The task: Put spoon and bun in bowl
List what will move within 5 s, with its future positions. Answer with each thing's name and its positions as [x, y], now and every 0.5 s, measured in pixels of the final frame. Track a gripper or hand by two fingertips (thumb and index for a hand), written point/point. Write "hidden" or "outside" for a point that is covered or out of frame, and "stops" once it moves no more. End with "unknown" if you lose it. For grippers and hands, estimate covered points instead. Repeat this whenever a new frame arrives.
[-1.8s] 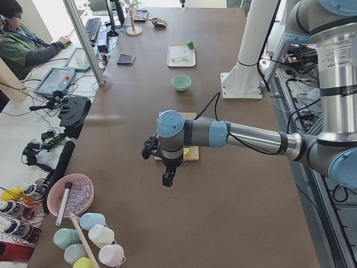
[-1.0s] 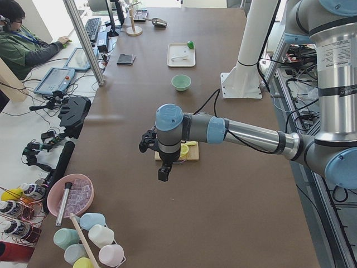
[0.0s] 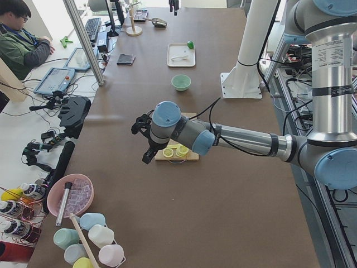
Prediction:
white spoon: [181, 58] [181, 58] [181, 58] [181, 58] [181, 58] [180, 59] [180, 66] [179, 72] [178, 75] [178, 78] [177, 80]
person's right hand: [52, 47]/[55, 50] [50, 43]/[53, 45] stops
robot's left gripper: [149, 160]/[160, 145] [152, 144]/[162, 130] [152, 140]/[162, 127] [152, 141]/[163, 128] [153, 142]/[164, 128] [154, 141]/[164, 128] [155, 140]/[165, 127] [155, 140]/[166, 127] [155, 139]/[166, 126] [158, 130]/[165, 117] [167, 127]/[172, 115]
robot's right gripper: [176, 18]/[172, 14] [178, 43]/[175, 37] [179, 55]/[179, 49] [178, 61]/[178, 55] [177, 62]/[177, 59] [176, 61]/[176, 61] [174, 65]/[174, 65] [175, 75]/[176, 74] [173, 76]/[176, 74] [167, 68]/[172, 62] [166, 46]/[166, 39]

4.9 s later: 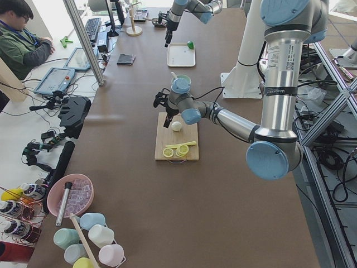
white bun: [176, 126] [176, 126] [176, 126] [177, 111] [178, 93] [180, 77] [182, 81] [185, 84] hidden hidden [185, 84]
robot's left gripper: [165, 127]/[171, 115] [173, 128]/[178, 117] [174, 127]/[176, 123] [170, 108]/[171, 107] [173, 82]/[173, 82] [178, 76]/[178, 75] [178, 79]/[180, 70] [162, 88]/[168, 79] [143, 119]/[152, 108] [146, 168]/[155, 153] [158, 193]/[165, 174]
robot's right gripper: [166, 49]/[166, 42] [167, 36]/[164, 29] [168, 35]/[165, 29] [168, 32]/[165, 26] [167, 28]/[165, 22] [168, 28]/[166, 22] [167, 27]/[166, 21] [162, 18]/[161, 12] [166, 5]/outside [176, 5]/[175, 0] [179, 7]/[179, 3]

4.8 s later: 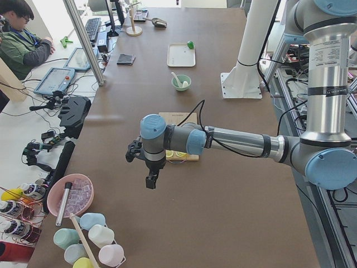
robot's left gripper: [153, 187]/[161, 169] [161, 194]/[167, 175] stops

